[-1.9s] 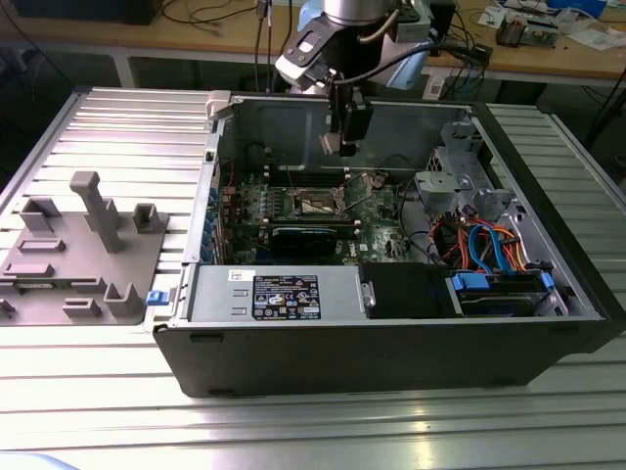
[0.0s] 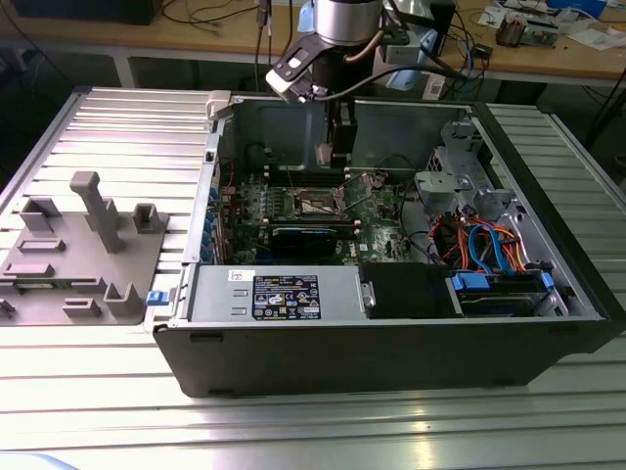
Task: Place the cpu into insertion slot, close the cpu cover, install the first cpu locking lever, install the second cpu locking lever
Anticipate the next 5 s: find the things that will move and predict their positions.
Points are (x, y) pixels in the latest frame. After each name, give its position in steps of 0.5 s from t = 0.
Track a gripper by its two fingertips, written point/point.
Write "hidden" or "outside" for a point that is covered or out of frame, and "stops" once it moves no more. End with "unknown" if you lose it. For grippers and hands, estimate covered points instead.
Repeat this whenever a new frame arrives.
silver CPU chip: (326, 154) (325, 157) (323, 161) (320, 165) (319, 169) (318, 172) stops
black robot gripper: (337, 166)/(333, 146) (336, 170)/(332, 149) (335, 173)/(331, 153) (332, 178)/(329, 157) (330, 182)/(328, 161) (329, 184)/(327, 164) (329, 186)/(327, 165) stops

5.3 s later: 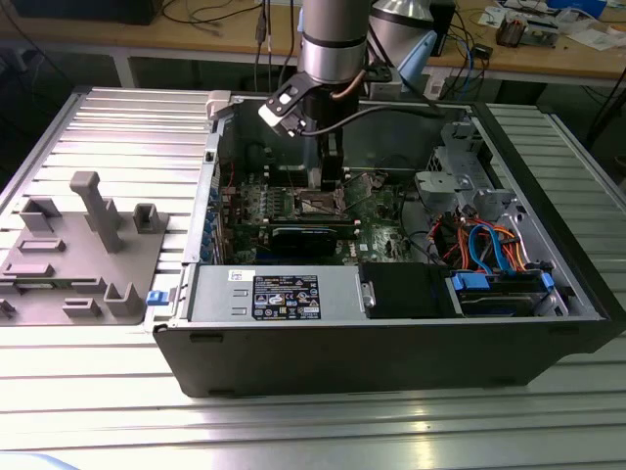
silver CPU chip: (318, 177) (317, 182) (317, 187) (316, 190) (316, 191) stops
black robot gripper: (328, 190)/(326, 169) (327, 194)/(325, 174) (326, 199)/(325, 179) (325, 202)/(324, 182) (325, 204)/(324, 183) stops

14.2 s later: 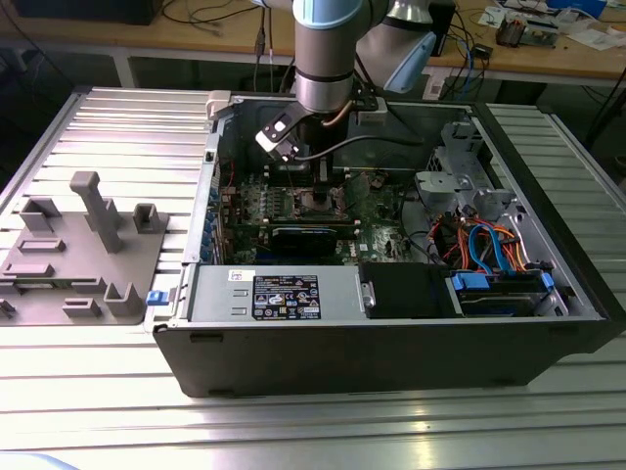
black robot gripper: (320, 200)/(320, 195) (319, 200)/(319, 195) (319, 200)/(319, 195) (319, 199)/(319, 194) (318, 199)/(318, 194) (318, 198)/(318, 193) (317, 197)/(317, 192) (317, 195)/(317, 190) (318, 190)/(318, 185) (318, 186)/(318, 181) (319, 181)/(319, 176)

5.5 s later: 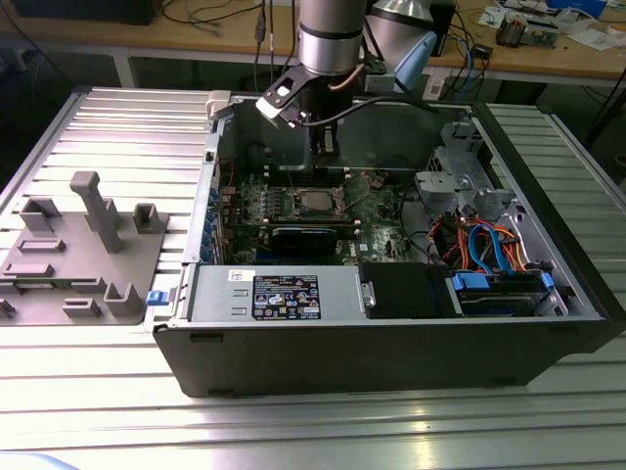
black robot gripper: (320, 176)/(320, 171) (322, 175)/(322, 170) (324, 174)/(324, 170) (327, 174)/(327, 169) (329, 173)/(329, 168) (330, 172)/(330, 167) (331, 172)/(331, 167) (331, 173)/(331, 168) (332, 173)/(332, 168) (335, 173)/(335, 168) (339, 173)/(339, 168)

